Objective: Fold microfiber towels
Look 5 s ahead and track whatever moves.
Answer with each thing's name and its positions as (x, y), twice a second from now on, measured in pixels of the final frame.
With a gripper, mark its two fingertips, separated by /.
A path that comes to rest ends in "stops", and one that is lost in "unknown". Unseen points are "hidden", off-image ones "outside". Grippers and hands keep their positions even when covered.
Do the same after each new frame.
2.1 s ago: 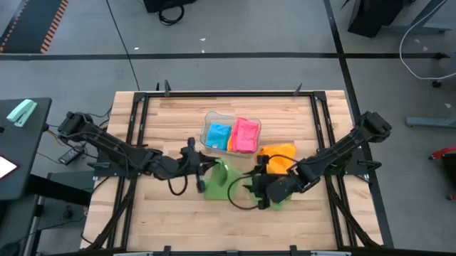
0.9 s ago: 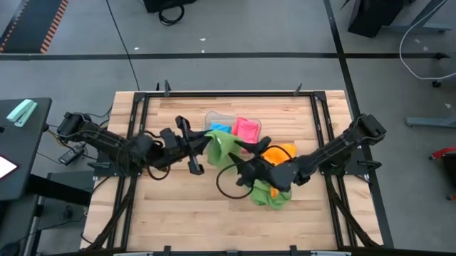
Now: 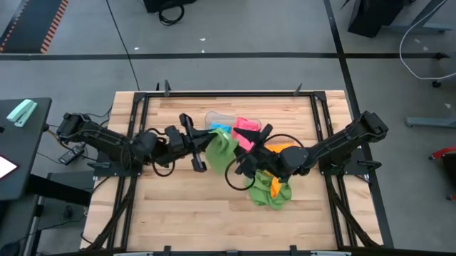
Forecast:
green microfiber towel: (222, 151) (225, 149) (226, 146) (227, 143) (230, 142) (234, 147) (234, 159) (233, 172) stops
robot's left gripper: (219, 130)/(219, 131) (220, 123)/(220, 124) (221, 116)/(222, 117) (223, 119)/(223, 119) (223, 122)/(223, 122) (225, 129)/(225, 130) (230, 145)/(230, 145) (231, 159)/(231, 159) (229, 165)/(230, 165) (229, 167)/(230, 168) (231, 163)/(232, 164)
robot's right gripper: (227, 141)/(233, 129) (230, 164)/(234, 151) (221, 169)/(223, 156) (218, 160)/(220, 148) (232, 137)/(237, 128) (244, 122)/(250, 115) (238, 152)/(240, 143) (243, 169)/(243, 160) (249, 175)/(249, 166) (237, 175)/(240, 163) (230, 172)/(235, 158)

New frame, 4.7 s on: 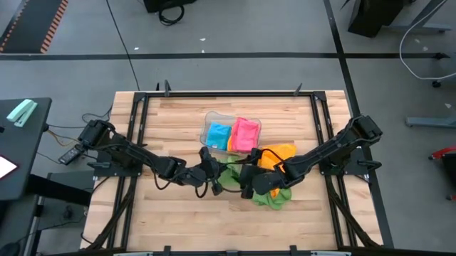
green microfiber towel: (232, 173) (230, 174) (229, 174) (231, 175) (231, 179) (228, 184) (227, 188) (226, 190) (224, 182) (221, 172) (219, 163)
robot's left gripper: (230, 165)/(230, 166) (232, 161)/(233, 161) (233, 161)/(233, 161) (232, 162)/(233, 163) (233, 186)/(233, 187) (229, 202)/(229, 203) (230, 205)/(230, 206) (224, 216)/(224, 217) (223, 198)/(223, 199) (213, 159)/(213, 160) (210, 167)/(210, 168)
robot's right gripper: (232, 175)/(235, 160) (229, 170)/(234, 157) (239, 172)/(243, 161) (243, 171)/(244, 166) (242, 189)/(242, 189) (244, 205)/(244, 205) (244, 205)/(244, 205) (239, 209)/(239, 209) (239, 194)/(239, 193) (227, 153)/(227, 152) (232, 167)/(232, 166)

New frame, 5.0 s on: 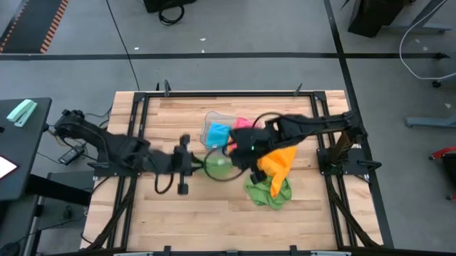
green microfiber towel: (219, 163) (216, 183) (219, 189) (223, 195) (223, 195) (223, 195) (223, 193) (223, 191) (222, 189) stops
robot's left gripper: (210, 167)/(210, 168) (213, 201)/(213, 202) (220, 222)/(220, 224) (223, 229)/(223, 229) (219, 217)/(219, 218) (212, 205)/(213, 206) (203, 191)/(203, 191) (198, 183)/(198, 184) (195, 181)/(196, 182) (198, 181)/(200, 189) (209, 203)/(207, 213)
robot's right gripper: (232, 167)/(232, 166) (237, 197)/(236, 197) (248, 217)/(248, 216) (250, 220)/(250, 219) (244, 206)/(244, 206) (234, 191)/(234, 191) (227, 179)/(226, 179) (223, 170)/(222, 170) (222, 168)/(221, 166) (223, 166)/(219, 158) (229, 193)/(224, 185)

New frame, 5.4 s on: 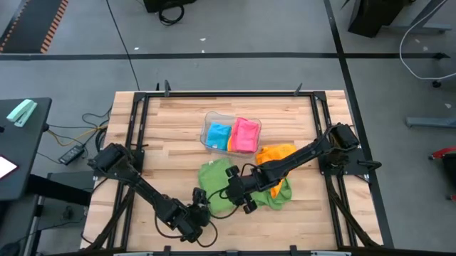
robot's left gripper: (210, 201)/(207, 214) (212, 199)/(209, 209) (211, 197)/(207, 206) (211, 196)/(208, 203) (211, 203)/(211, 204) (211, 207)/(211, 207) (210, 212)/(210, 218) (223, 214)/(222, 227) (228, 211)/(229, 223) (224, 208)/(224, 221) (219, 211)/(220, 218)
robot's right gripper: (231, 199)/(227, 190) (231, 200)/(226, 191) (230, 203)/(226, 194) (231, 205)/(227, 195) (231, 212)/(226, 203) (232, 214)/(227, 202) (238, 210)/(233, 199) (237, 206)/(232, 195) (239, 202)/(234, 190) (241, 208)/(237, 196) (242, 209)/(237, 198)

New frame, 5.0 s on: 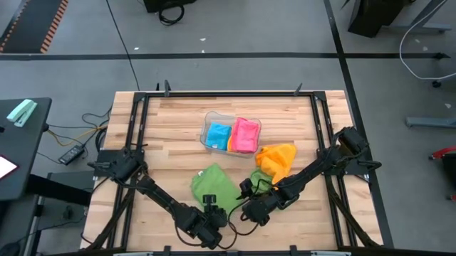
green microfiber towel: (217, 191) (216, 193) (215, 196) (214, 196) (214, 197) (216, 200) (218, 203) (220, 205) stops
robot's left gripper: (219, 211)/(220, 218) (219, 217)/(219, 219) (217, 214)/(217, 216) (217, 213)/(217, 214) (216, 212)/(217, 214) (217, 219)/(217, 221) (210, 218)/(210, 225) (212, 214)/(212, 219) (215, 219)/(215, 222) (215, 220)/(216, 222) (212, 218)/(212, 220)
robot's right gripper: (242, 209)/(237, 198) (239, 215)/(233, 205) (236, 218)/(229, 209) (232, 217)/(226, 208) (234, 206)/(230, 199) (233, 207)/(232, 205) (239, 210)/(237, 209) (241, 214)/(240, 212) (242, 215)/(241, 214) (237, 211)/(235, 209) (236, 207)/(234, 206)

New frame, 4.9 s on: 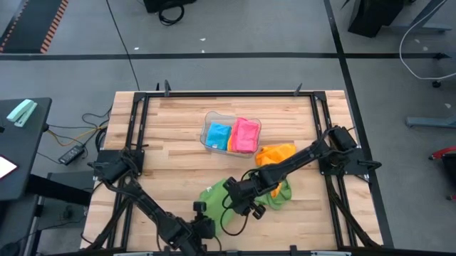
robot's right gripper: (236, 208)/(234, 207) (236, 207)/(234, 206) (232, 205)/(230, 203) (229, 200)/(228, 198) (228, 200)/(227, 198) (231, 199)/(227, 191) (232, 199)/(227, 191) (237, 202)/(232, 193) (225, 218)/(220, 210) (225, 212)/(221, 204) (225, 208)/(221, 199)

